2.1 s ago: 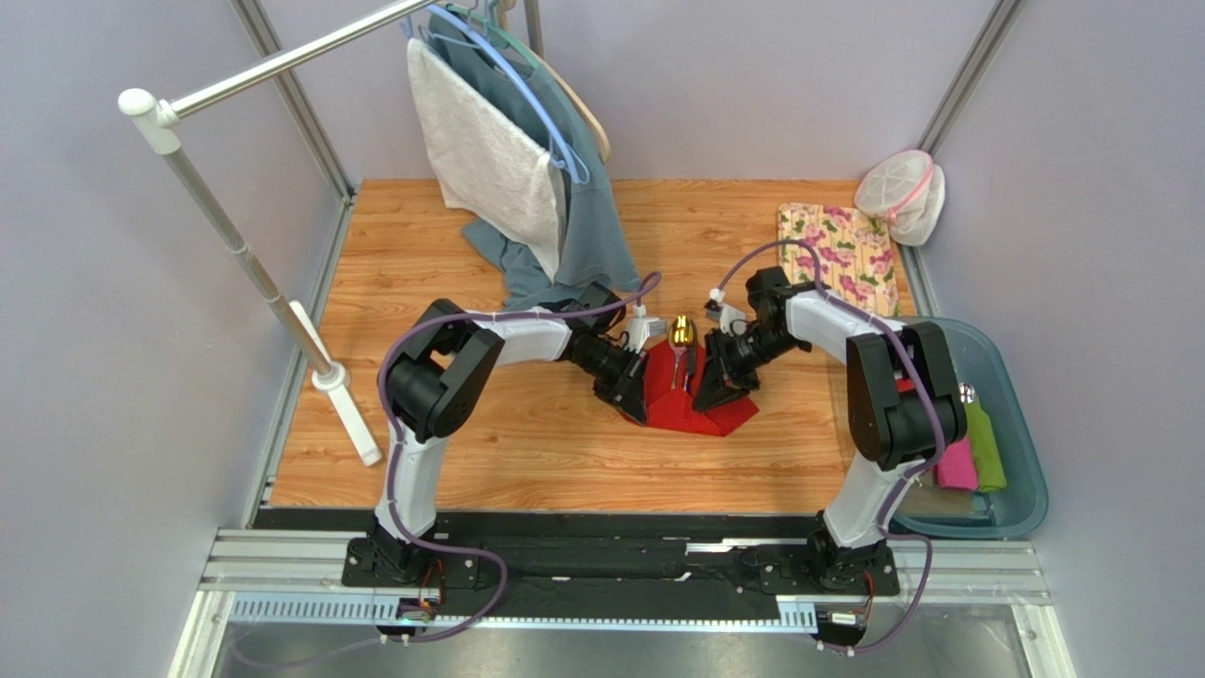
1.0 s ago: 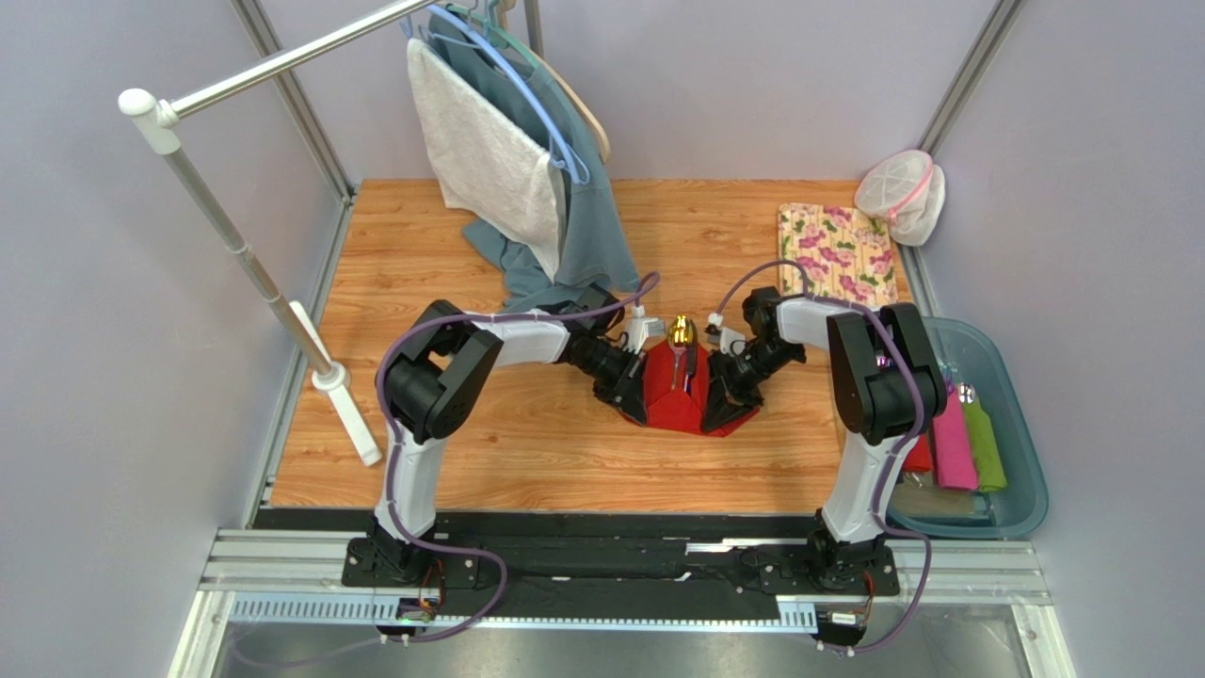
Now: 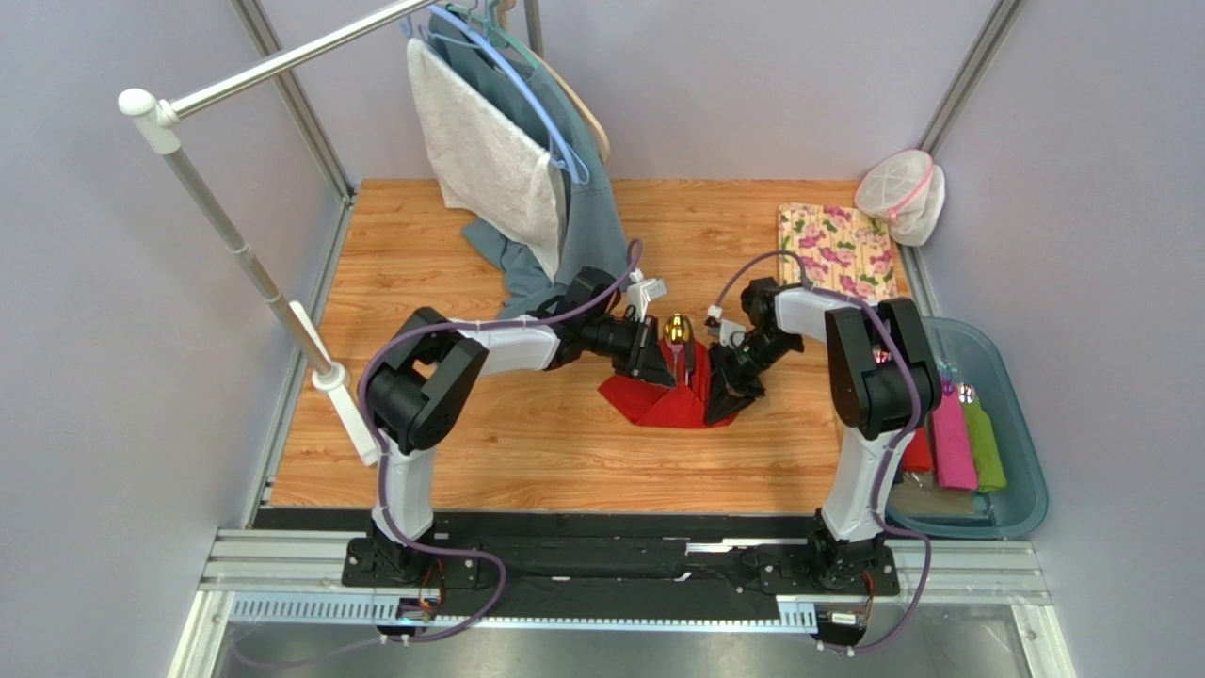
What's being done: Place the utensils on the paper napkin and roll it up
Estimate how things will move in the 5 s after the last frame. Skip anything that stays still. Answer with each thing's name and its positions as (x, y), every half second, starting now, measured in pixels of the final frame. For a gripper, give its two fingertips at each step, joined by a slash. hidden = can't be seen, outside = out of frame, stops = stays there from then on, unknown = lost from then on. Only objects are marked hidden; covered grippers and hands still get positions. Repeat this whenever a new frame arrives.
robot's right gripper: (708, 421)/(709, 421) (708, 420)/(710, 420) (708, 420)/(710, 420) (702, 412)/(706, 413) (702, 407)/(704, 408) (703, 409)/(703, 409) (702, 409)/(703, 409) (708, 395)/(722, 400) (739, 383)/(769, 392) (712, 382)/(729, 396) (711, 393)/(726, 405)

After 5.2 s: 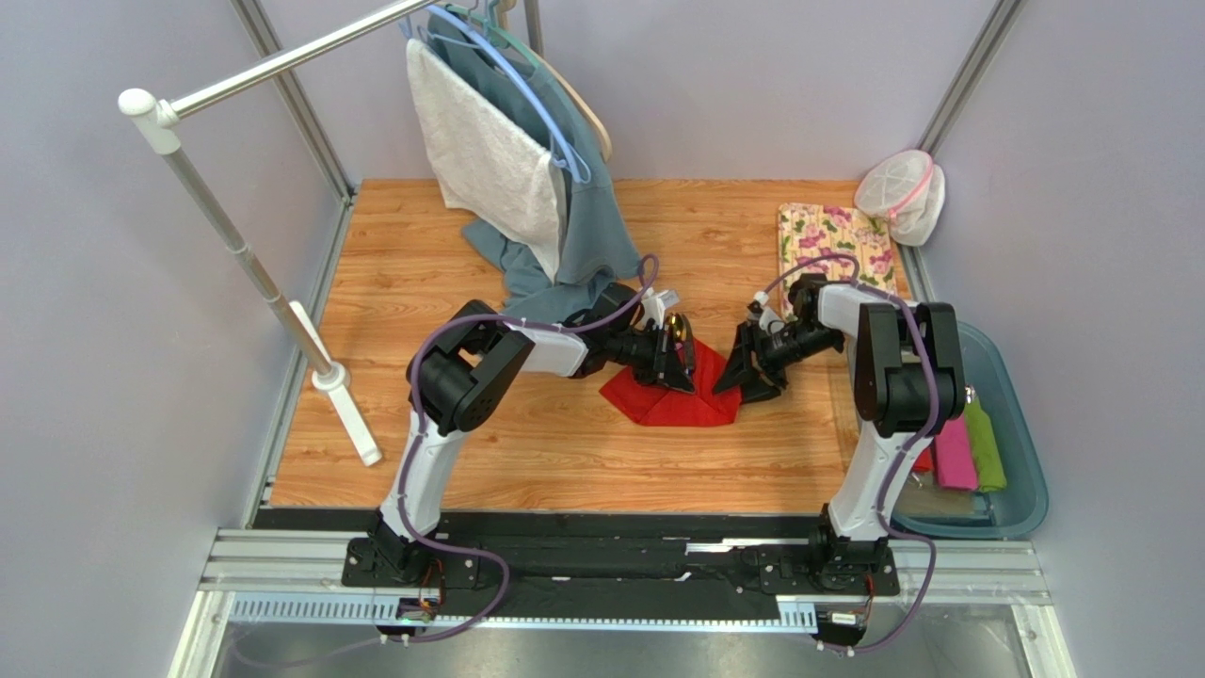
robot's left gripper: (695, 390)/(695, 390) (695, 390)/(695, 390) (695, 390)/(695, 390) (695, 390)/(695, 390) (694, 390)/(694, 390) (695, 383)/(695, 383) (661, 380)/(669, 381) (655, 392)/(666, 393) (668, 395)/(672, 396) stops
robot's right gripper: (714, 392)/(727, 402) (712, 374)/(725, 386) (714, 397)/(731, 409) (719, 394)/(721, 395) (700, 392)/(700, 392) (699, 397)/(699, 397) (700, 397)/(700, 397) (697, 395)/(697, 395) (695, 393)/(695, 393) (683, 390)/(683, 390) (672, 391)/(672, 391)

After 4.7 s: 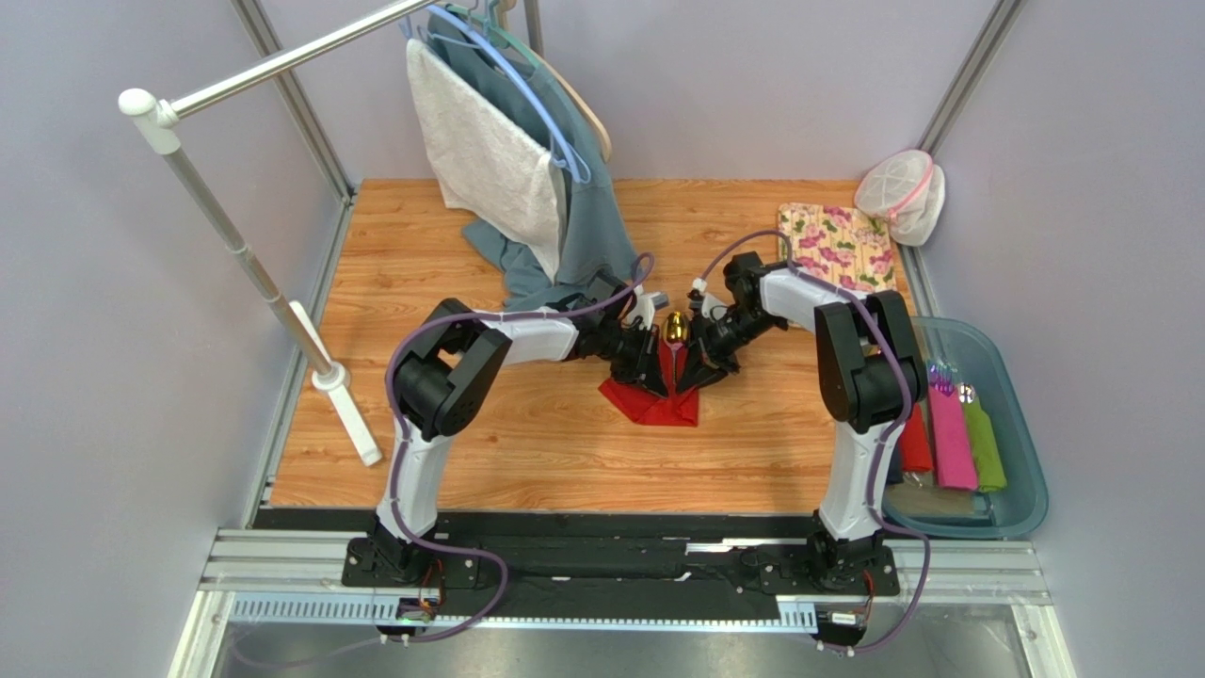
robot's left gripper: (668, 396)/(668, 396) (668, 396)/(668, 396) (657, 390)/(665, 390) (649, 396)/(655, 397) (651, 403)/(651, 403) (651, 404)/(651, 404) (645, 401)/(648, 401) (628, 366)/(637, 371) (666, 383)/(666, 389) (669, 384)/(669, 389) (673, 395)/(672, 401)
robot's right gripper: (677, 392)/(677, 392) (670, 394)/(670, 394) (670, 395)/(670, 395) (669, 393)/(669, 393) (663, 392)/(663, 392) (658, 391)/(658, 391) (650, 386)/(663, 393) stops

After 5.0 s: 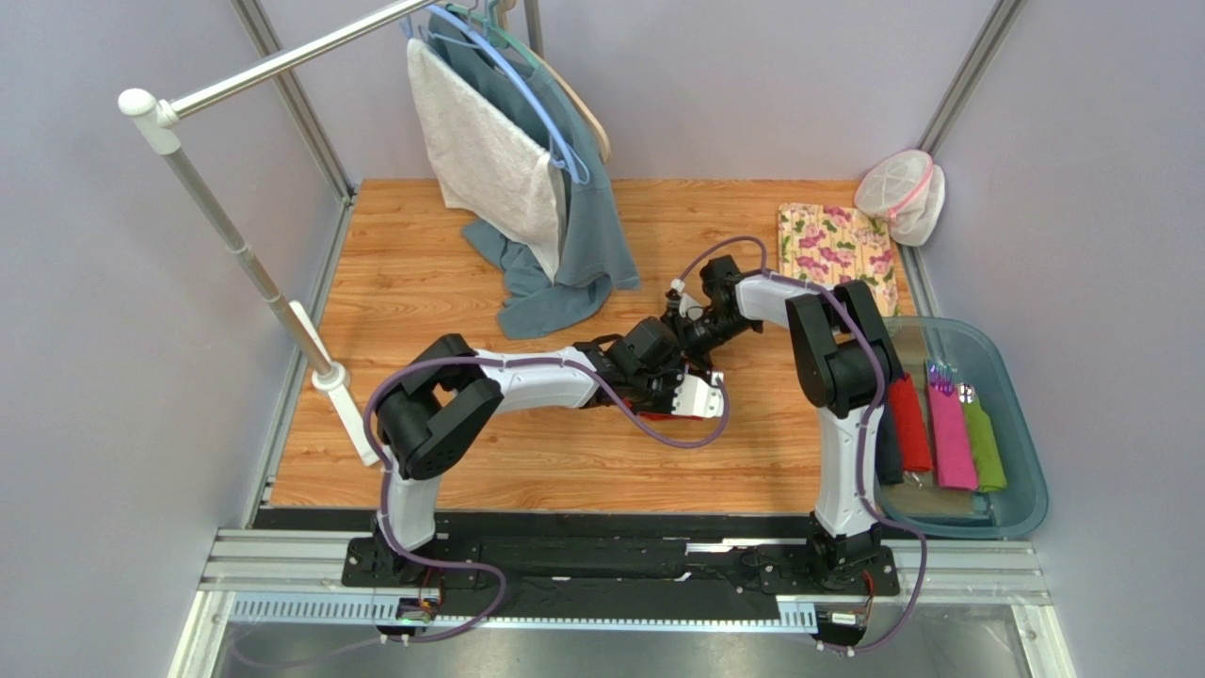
robot's left gripper: (671, 398)/(670, 403) (668, 407)/(667, 410) (668, 410)/(667, 413) (663, 408)/(661, 417) (641, 376)/(646, 386) (658, 396)/(661, 397) (643, 382)/(647, 383) (656, 378)/(660, 379) (652, 386)/(653, 386) stops
robot's right gripper: (647, 385)/(657, 392) (654, 368)/(665, 375) (674, 376)/(674, 376) (659, 387)/(659, 387) (661, 394)/(661, 394) (667, 391)/(667, 391) (669, 385)/(669, 385) (667, 379)/(667, 379) (671, 367)/(671, 367) (689, 344)/(689, 344) (677, 362)/(677, 362)

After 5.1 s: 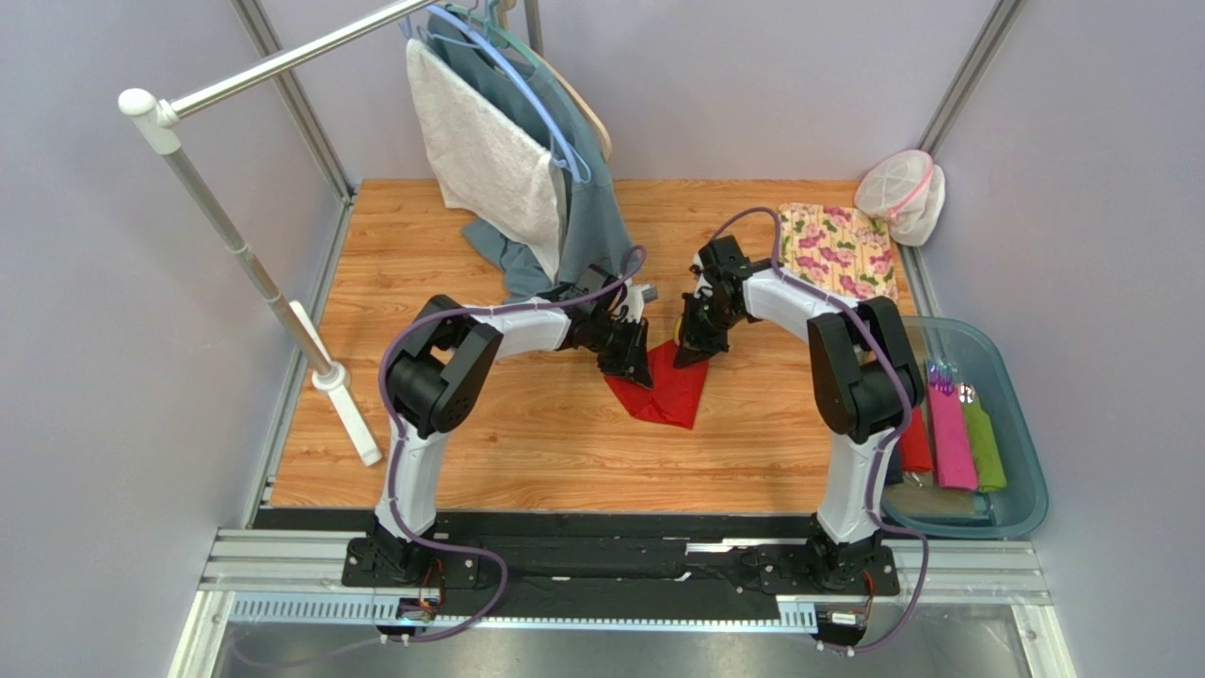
robot's left gripper: (652, 386)/(652, 386) (653, 380)/(659, 381) (668, 385)/(672, 385) (668, 386)/(668, 386) (668, 386)/(668, 386) (670, 377)/(678, 377) (673, 379)/(677, 379) (671, 380)/(671, 380) stops

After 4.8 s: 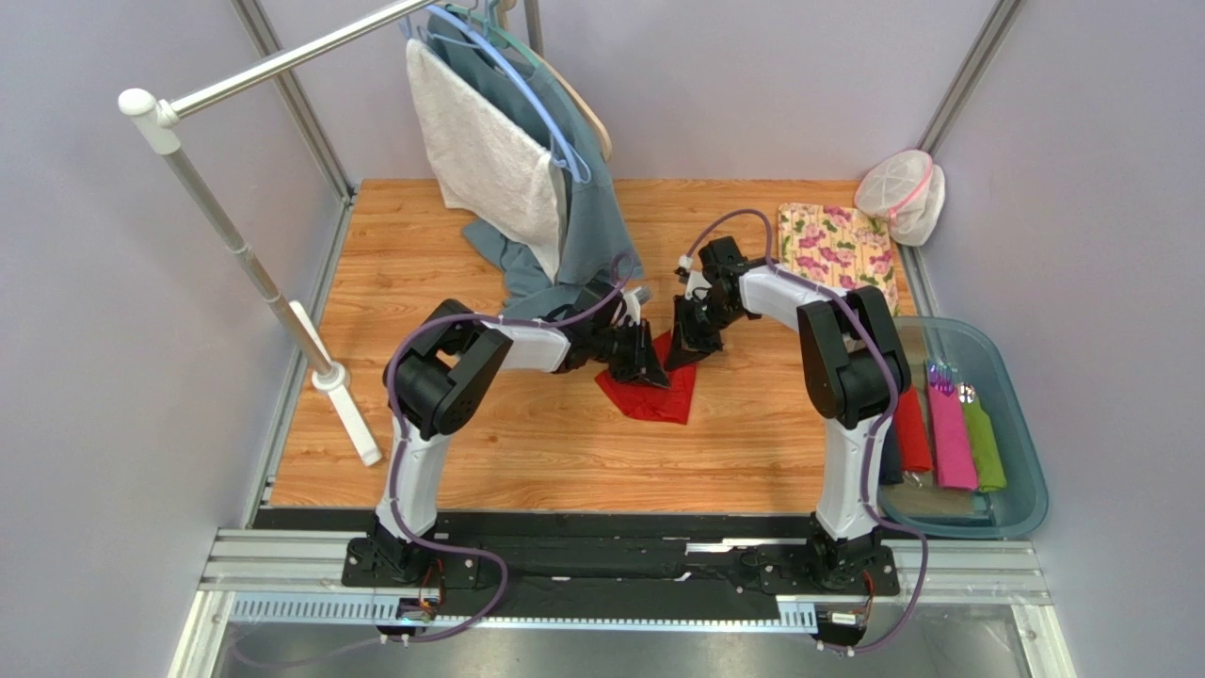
red paper napkin: (653, 380) (653, 380) (653, 380) (653, 380) (653, 380) (653, 380) (652, 384) (642, 396) stops
robot's left gripper: (669, 385)/(670, 385) (667, 383)/(667, 383) (667, 383)/(667, 383) (660, 383)/(669, 382) (663, 386)/(669, 386) (661, 408)/(664, 408) (636, 399)/(651, 400) (575, 391)/(605, 385) (615, 392)/(634, 386) (572, 401)/(598, 389) (608, 404)/(630, 390)
robot's right gripper: (668, 368)/(668, 368) (663, 337)/(669, 339) (668, 352)/(668, 352) (668, 373)/(668, 373) (668, 373)/(668, 373) (667, 374)/(667, 374) (666, 375)/(666, 375) (658, 393)/(658, 393) stops

